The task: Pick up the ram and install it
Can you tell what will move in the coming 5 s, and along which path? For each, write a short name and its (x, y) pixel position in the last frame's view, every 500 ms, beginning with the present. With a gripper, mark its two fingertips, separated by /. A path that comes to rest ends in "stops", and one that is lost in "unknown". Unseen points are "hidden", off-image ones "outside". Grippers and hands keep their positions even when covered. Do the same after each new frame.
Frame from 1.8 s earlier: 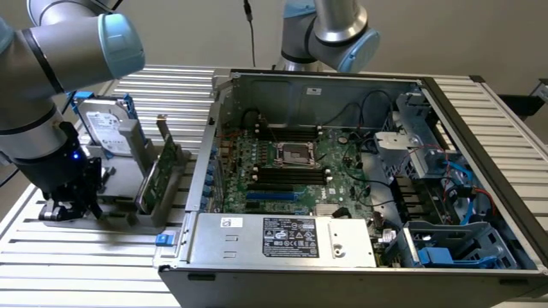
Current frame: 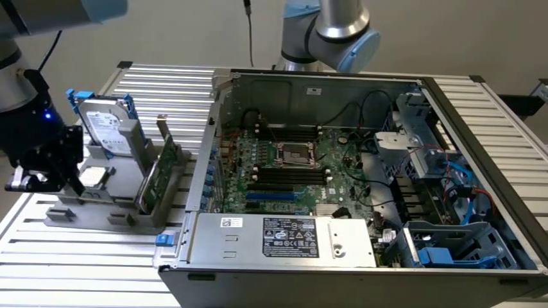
green RAM stick: (72, 192) (75, 184) (81, 176) (94, 169) (106, 162) (118, 155) (131, 148) (144, 142) (159, 136) (175, 132) (192, 130)
gripper: (76, 192)/(75, 194) (77, 184)/(76, 186) (87, 177)/(86, 179) (98, 169)/(97, 172) (110, 162)/(109, 164) (123, 155)/(122, 157) (137, 148)/(136, 150) (152, 141)/(151, 143) (168, 134)/(167, 136) (185, 131)/(184, 133) (202, 129)/(202, 131)

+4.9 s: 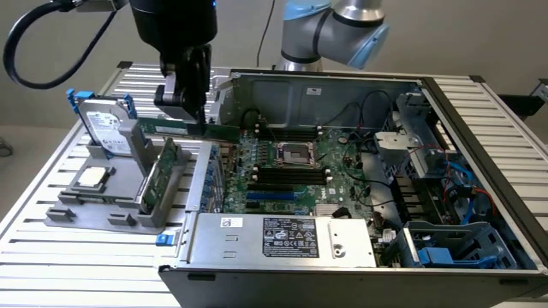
green RAM stick: (188, 130) (207, 129) (225, 128) (242, 127) (258, 127) (271, 127) (276, 127) (281, 126) (286, 127) (289, 129) (293, 131)
gripper: (199, 129)/(198, 131) (216, 129)/(216, 131) (234, 128)/(233, 130) (251, 128)/(251, 130) (268, 127)/(268, 129) (278, 127)/(278, 129) (285, 126)/(285, 128) (289, 125)/(289, 127) (291, 128)/(291, 129) (292, 130)/(292, 132) (297, 131)/(297, 133)

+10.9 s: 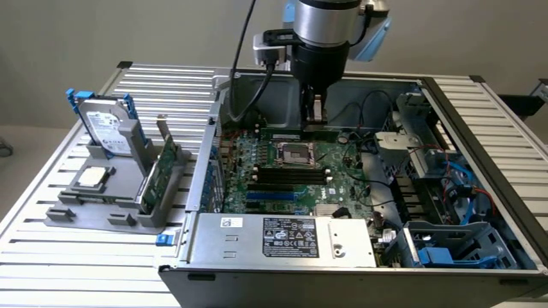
green RAM stick: (299, 136) (298, 140) (297, 144) (296, 148) (295, 152) (294, 155) (293, 158) (292, 161) (292, 164) (292, 167) (292, 169)
gripper: (305, 135)/(305, 136) (304, 138)/(304, 140) (303, 142)/(303, 144) (301, 146)/(302, 147) (300, 149)/(301, 151) (299, 153)/(300, 154) (298, 156)/(298, 158) (297, 160)/(297, 161) (296, 163)/(296, 165) stops

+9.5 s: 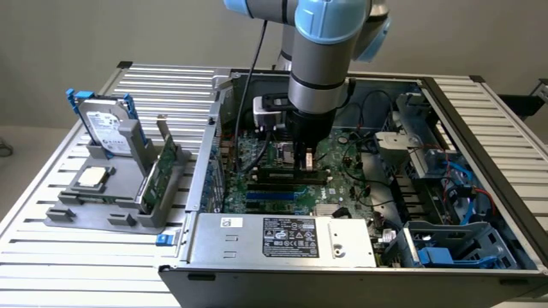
gripper: (298, 174)/(298, 175) (298, 175)/(298, 176) (298, 175)/(298, 177) (298, 169)/(299, 179) (297, 163)/(298, 175) (293, 159)/(295, 171) (293, 158)/(294, 163) (294, 157)/(294, 157) stops

